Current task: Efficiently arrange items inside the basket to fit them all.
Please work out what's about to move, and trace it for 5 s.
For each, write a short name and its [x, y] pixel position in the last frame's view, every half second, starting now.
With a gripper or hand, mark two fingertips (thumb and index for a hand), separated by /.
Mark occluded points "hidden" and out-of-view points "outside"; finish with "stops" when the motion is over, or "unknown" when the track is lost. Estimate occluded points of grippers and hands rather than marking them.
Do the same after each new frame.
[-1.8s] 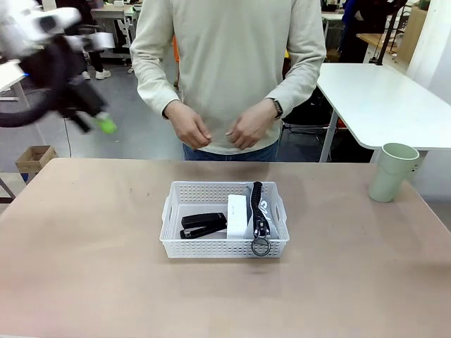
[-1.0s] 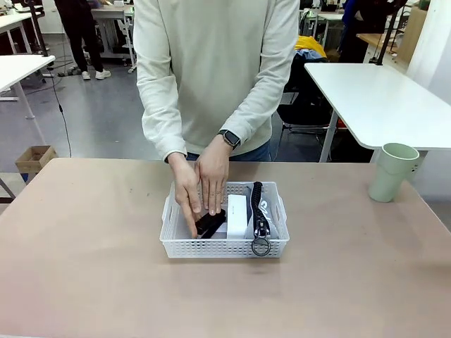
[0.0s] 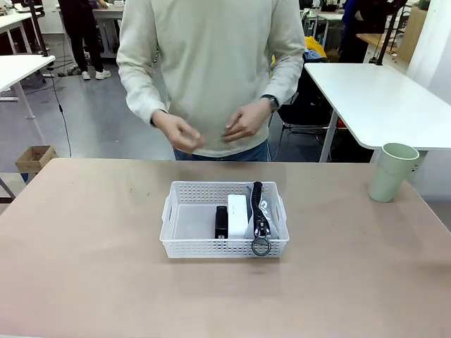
hand on the left: [202, 137]/[199, 146] [182, 167]/[177, 177] [170, 171]/[165, 183] [170, 172]/[165, 183] [174, 171]/[170, 183] [186, 171]/[182, 182] [194, 171]/[190, 182] stops
hand on the right: [227, 127]/[223, 136] [252, 166]/[255, 176] [245, 164]/[247, 174] [248, 166]/[250, 176] [250, 166]/[253, 176] [261, 167]/[263, 176] [269, 167]/[271, 177] stops
robot's right gripper: outside outside outside outside [443, 203]/[428, 209] [424, 211]/[413, 219] [413, 202]/[403, 212] [399, 194]/[391, 208] [387, 191]/[380, 204] [382, 183]/[374, 195] [382, 174]/[373, 185]

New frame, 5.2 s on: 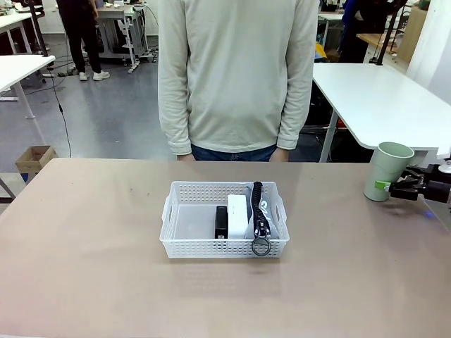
light green cup: [388, 171] [388, 171] [387, 172] [389, 173] [393, 174] [397, 175] [384, 166] [322, 142] [267, 143] [233, 164] [211, 181]
robot's right gripper: [383, 171]/[375, 183] [385, 163]/[377, 175] [378, 162]/[371, 174] [379, 163]/[373, 175] [388, 157]/[390, 163] [388, 178]/[393, 177] [383, 171]/[388, 172] [318, 131]/[311, 134] [241, 153]/[212, 153] [230, 174]/[198, 174] [225, 184]/[193, 181]

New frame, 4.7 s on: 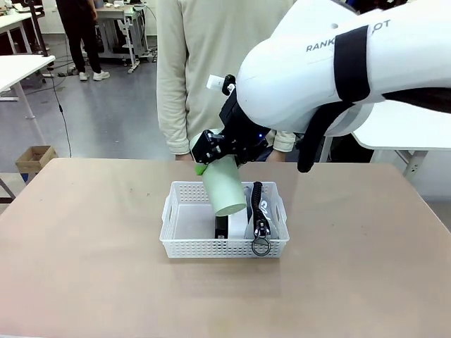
light green cup: [219, 173] [205, 187] [193, 193] [191, 203] [193, 210] [192, 215] [194, 215] [192, 217] [192, 216] [189, 215] [188, 215]
robot's right gripper: [230, 173]/[198, 173] [218, 188]/[186, 181] [206, 191]/[175, 181] [206, 204]/[174, 197] [208, 214]/[177, 208] [207, 219]/[176, 213] [210, 220]/[179, 214] [210, 220]/[177, 213] [211, 214]/[177, 207] [240, 184]/[205, 173] [317, 189]/[298, 165]

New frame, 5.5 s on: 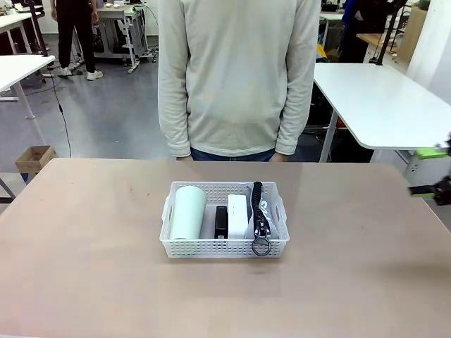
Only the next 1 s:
robot's right gripper: [405, 191]/[410, 155] [425, 195]/[438, 160] [421, 193]/[433, 158]

